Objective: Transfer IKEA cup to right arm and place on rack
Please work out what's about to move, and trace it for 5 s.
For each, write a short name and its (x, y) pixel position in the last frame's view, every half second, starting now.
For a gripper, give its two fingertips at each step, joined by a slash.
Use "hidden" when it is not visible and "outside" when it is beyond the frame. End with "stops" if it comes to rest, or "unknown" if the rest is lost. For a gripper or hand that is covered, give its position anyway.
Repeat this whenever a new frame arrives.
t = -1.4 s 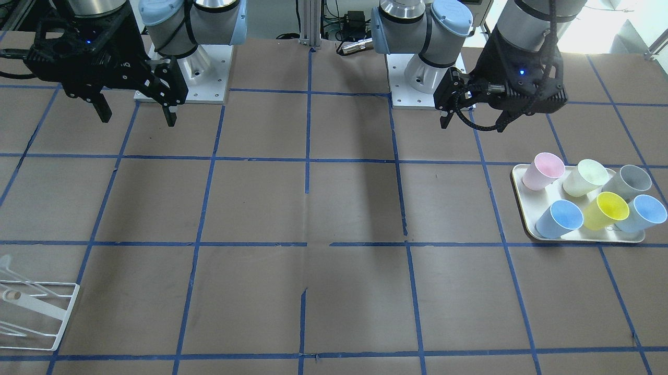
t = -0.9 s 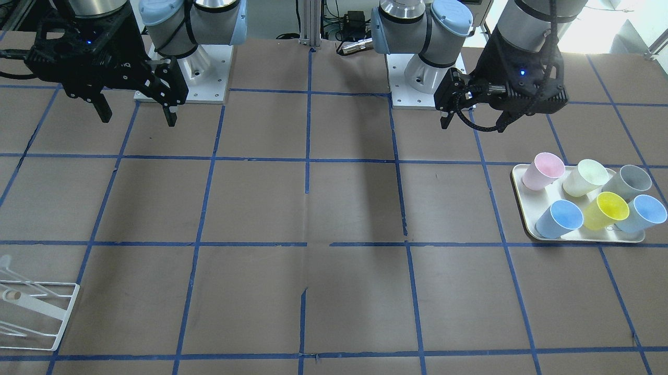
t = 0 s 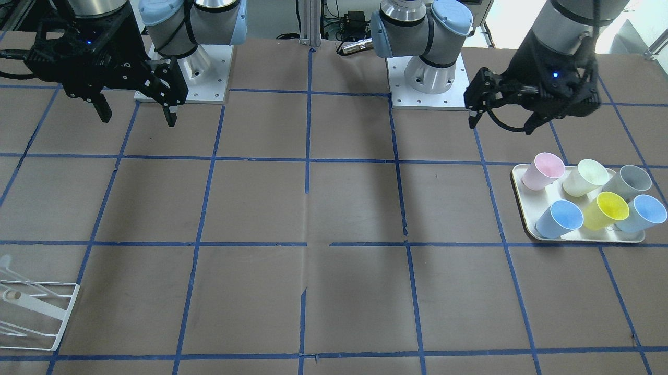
yellow cup: (605, 210) (605, 210) (605, 210) (605, 210) (605, 210) (605, 210) (605, 210) (604, 210) (605, 210) (606, 210) (591, 205)
robot's left gripper: (522, 131)/(472, 126) (588, 150)/(541, 141) (652, 183)/(608, 169) outside/(633, 197) (663, 222)/(626, 203) (651, 224)/(617, 204) (642, 226)/(610, 207) (638, 227)/(608, 209) (628, 226)/(611, 215) (615, 220)/(614, 219) (630, 218)/(629, 217)

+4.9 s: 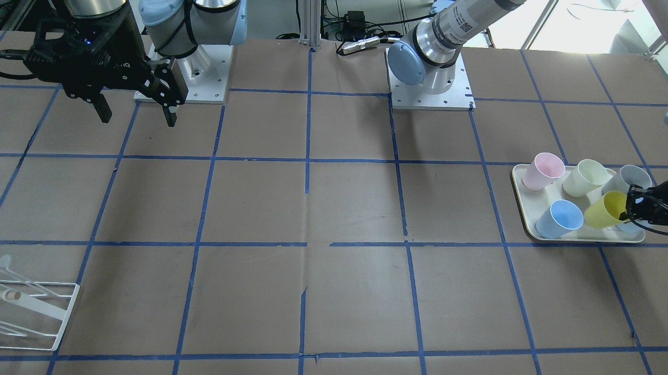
yellow cup: (606, 209) (553, 196) (499, 182) (442, 166) (365, 138) (288, 110) (225, 83) (201, 59) (200, 56) stops
robot's left gripper: (623, 219)/(622, 218) (643, 211)/(642, 210) (568, 195)/(567, 195) (453, 182)/(453, 181) (353, 160)/(353, 159) (279, 137)/(279, 136) (225, 102)/(226, 101) (203, 80)/(204, 79) (201, 76)/(201, 75) stops
robot's right gripper: (170, 123)/(112, 120) (170, 123)/(111, 120) (173, 121)/(115, 119) (170, 104)/(122, 106) (143, 86)/(113, 90) (140, 62)/(133, 69) (150, 49)/(153, 55) (153, 68)/(162, 60) (158, 71)/(163, 56) (165, 65)/(165, 50) (176, 60)/(174, 46)

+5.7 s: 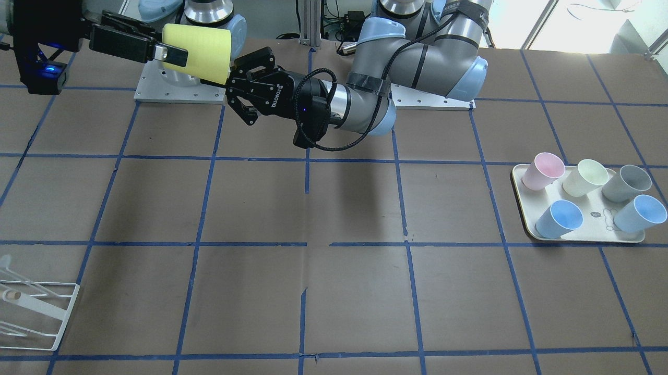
yellow cup: (196, 53) (193, 54) (191, 54) (173, 62) (134, 81) (95, 105) (53, 153) (24, 196) (11, 231) (0, 263) (1, 275)
white wire rack: (30, 310) (30, 310) (30, 310) (30, 310) (30, 310) (30, 310) (30, 310) (30, 310) (30, 310) (30, 312) (28, 324)
robot's left gripper: (199, 75)/(199, 73) (198, 87)/(203, 62) (203, 93)/(213, 45) (224, 110)/(233, 63) (265, 136)/(268, 93) (333, 167)/(321, 130) (421, 202)/(388, 180) (488, 187)/(441, 174) (483, 154)/(432, 147) (485, 144)/(433, 138) (487, 145)/(435, 139)
robot's right gripper: (186, 58)/(183, 47) (188, 58)/(185, 49) (186, 59)/(183, 50) (168, 60)/(166, 52) (132, 80)/(120, 72) (92, 104)/(69, 95) (54, 146)/(22, 140) (8, 203)/outside outside outside outside

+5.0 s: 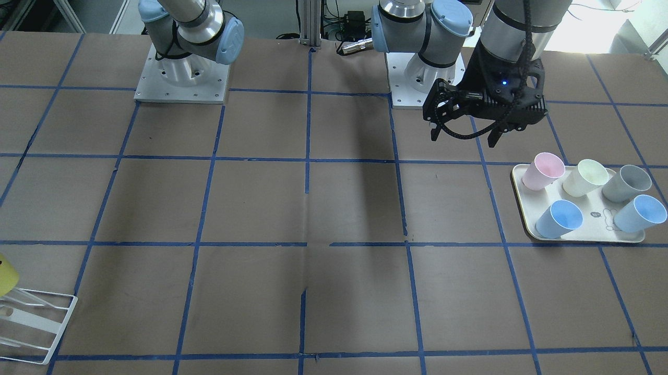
yellow cup: (1, 275) (2, 273) (3, 272) (8, 271) (12, 273) (15, 284) (19, 283) stops
robot's left gripper: (487, 145)/(435, 139) (488, 145)/(436, 139) (489, 145)/(437, 139) (490, 145)/(438, 139) (491, 145)/(438, 139) (491, 145)/(438, 139) (491, 145)/(438, 139) (491, 145)/(438, 139) (496, 146)/(443, 140) (505, 145)/(453, 140) (502, 144)/(450, 141)
robot's right gripper: outside outside (5, 259)/outside (14, 256)/outside (19, 261)/outside (23, 261)/outside (15, 237)/outside (34, 176)/outside (90, 137)/(34, 132) (165, 119)/(109, 117) (186, 117)/(131, 115)

